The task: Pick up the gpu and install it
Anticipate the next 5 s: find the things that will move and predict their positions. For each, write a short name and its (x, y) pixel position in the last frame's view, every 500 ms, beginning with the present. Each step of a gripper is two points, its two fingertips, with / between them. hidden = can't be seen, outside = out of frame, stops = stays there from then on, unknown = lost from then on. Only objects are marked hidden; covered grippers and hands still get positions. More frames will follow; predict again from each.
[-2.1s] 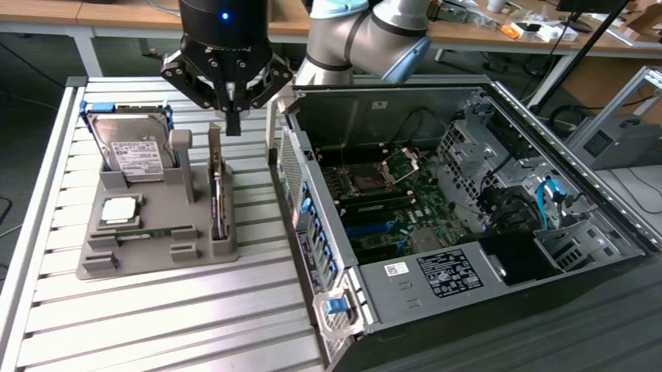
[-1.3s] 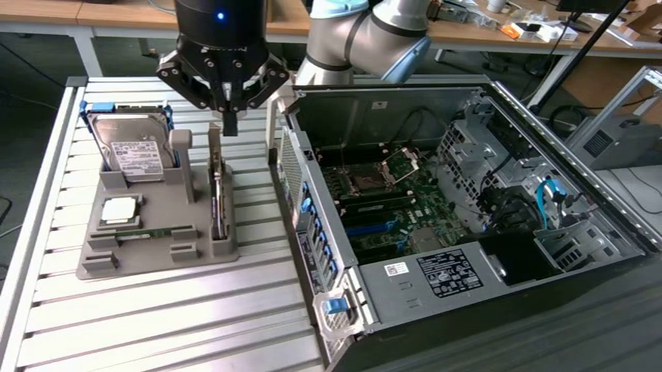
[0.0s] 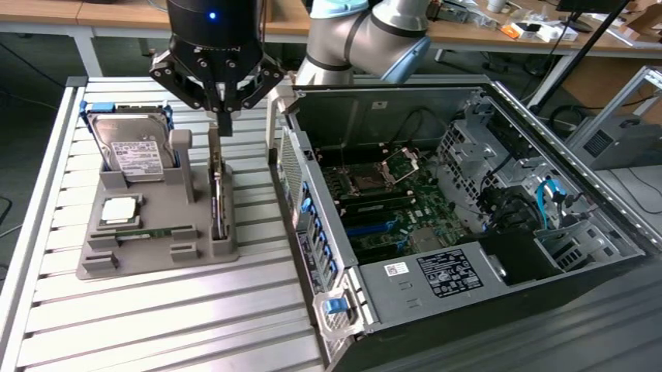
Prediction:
gripper: (225, 130)/(224, 130) (222, 130)/(222, 130) (219, 130)/(219, 130) (219, 130)/(219, 130) (219, 130)/(219, 130) (226, 130)/(212, 131) (236, 129)/(201, 130) stops

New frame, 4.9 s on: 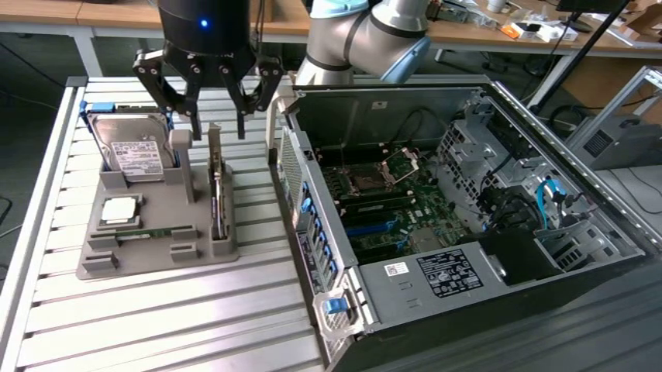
gripper: (238, 133)/(199, 134) (238, 134)/(200, 135) (233, 139)/(194, 140) (231, 143)/(192, 144) (230, 144)/(191, 146) (229, 146)/(191, 147) (229, 147)/(191, 148) stops

